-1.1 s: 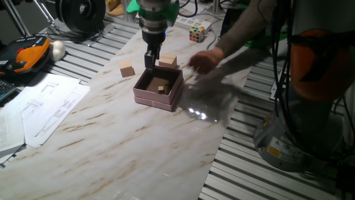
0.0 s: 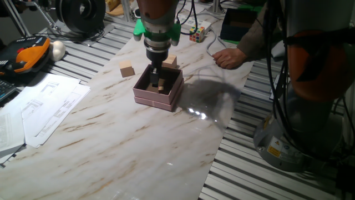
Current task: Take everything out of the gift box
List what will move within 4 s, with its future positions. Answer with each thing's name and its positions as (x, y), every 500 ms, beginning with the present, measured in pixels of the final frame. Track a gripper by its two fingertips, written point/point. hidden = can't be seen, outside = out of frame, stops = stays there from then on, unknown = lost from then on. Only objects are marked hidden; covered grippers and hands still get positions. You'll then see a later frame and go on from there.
small wooden cube: (161, 90) (161, 90) (161, 90) (161, 90) (159, 84) (157, 78) (158, 71) (162, 64) (166, 58)
gripper: (156, 86)/(158, 76) (156, 93)/(159, 81) (158, 92)/(159, 83) (159, 93)/(160, 84) (159, 92)/(160, 85) (158, 87)/(158, 83) (155, 73)/(156, 70) (155, 56)/(156, 53) (158, 50)/(159, 44)

